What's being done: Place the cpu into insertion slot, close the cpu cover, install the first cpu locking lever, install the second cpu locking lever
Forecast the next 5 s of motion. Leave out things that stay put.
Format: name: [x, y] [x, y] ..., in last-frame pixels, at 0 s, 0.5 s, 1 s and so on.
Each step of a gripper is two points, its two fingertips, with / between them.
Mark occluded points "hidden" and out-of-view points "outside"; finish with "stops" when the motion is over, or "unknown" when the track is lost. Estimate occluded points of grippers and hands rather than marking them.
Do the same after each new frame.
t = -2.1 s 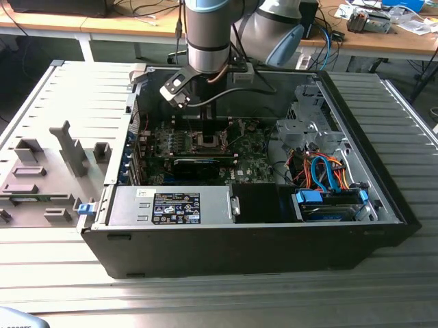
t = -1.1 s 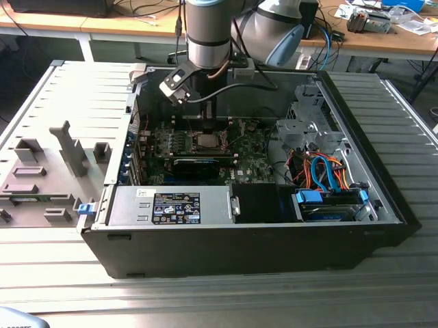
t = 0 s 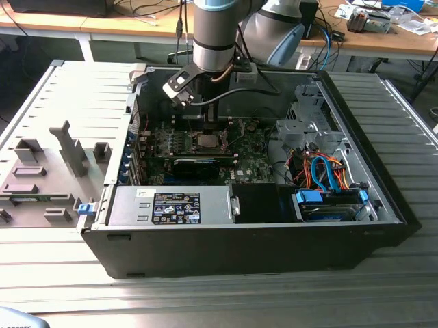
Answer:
gripper: [207, 134]/[207, 134] [207, 136]/[207, 136] [208, 139]/[208, 138] [209, 141]/[209, 141] [209, 143]/[209, 142] [209, 140]/[209, 140] [210, 134]/[210, 133] [210, 126]/[210, 126] [210, 123]/[210, 122] [210, 119]/[210, 119] [211, 117]/[211, 117]

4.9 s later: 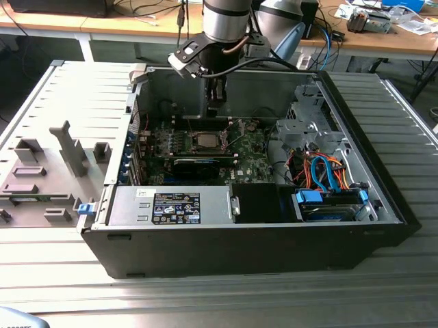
gripper: [211, 117]/[211, 117] [211, 117]/[211, 117] [211, 117]/[211, 117] [213, 117]/[213, 117] [216, 117]/[216, 117] [218, 117]/[218, 117] [222, 117]/[222, 117] [223, 117]/[223, 117] [224, 118]/[224, 117] stops

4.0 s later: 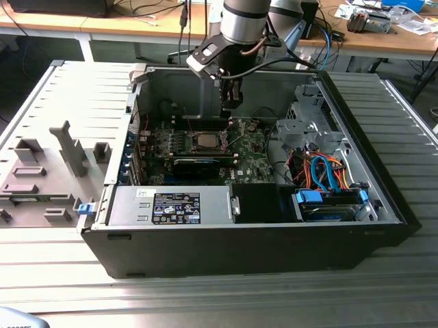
gripper: [224, 118]/[224, 117] [226, 118]/[226, 118] [228, 118]/[228, 118] [230, 119]/[230, 119] [231, 119]/[231, 119] [233, 119]/[233, 119] [234, 120]/[234, 120] [236, 120]/[236, 120] [238, 121]/[238, 120] stops

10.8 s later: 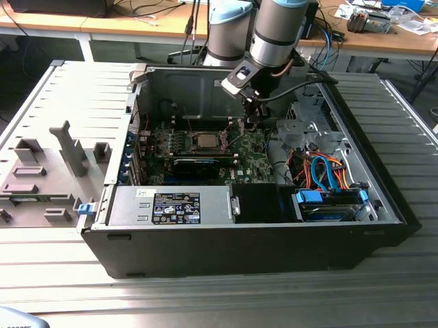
metal CPU socket cover: [233, 134] [232, 133] [231, 133] [229, 132] [228, 132] [226, 131] [225, 131] [223, 131] [220, 132] [218, 132] [215, 133]
gripper: [247, 128]/[247, 128] [245, 128]/[245, 128] [242, 128]/[242, 128] [240, 128]/[240, 128] [237, 128]/[237, 128] [233, 128]/[233, 128] [231, 128]/[231, 128] [228, 128]/[228, 128] [225, 128]/[225, 128] [219, 128]/[218, 128] [214, 129]/[214, 129]

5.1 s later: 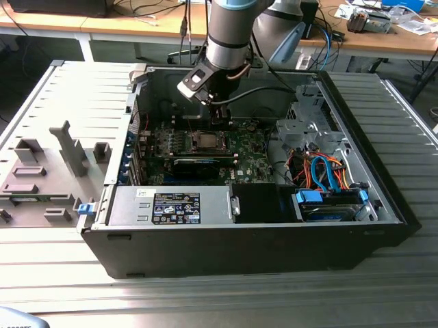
metal CPU socket cover: [215, 133] [213, 134] [212, 135] [210, 137] [209, 138] stops
gripper: [213, 129]/[213, 129] [210, 131]/[210, 131] [207, 133]/[207, 133] [203, 134]/[203, 134] [199, 136]/[199, 136] [197, 138]/[197, 137] [197, 138]/[197, 138] [199, 138]/[199, 138] [202, 138]/[202, 138] [203, 138]/[203, 138] [205, 138]/[205, 138]

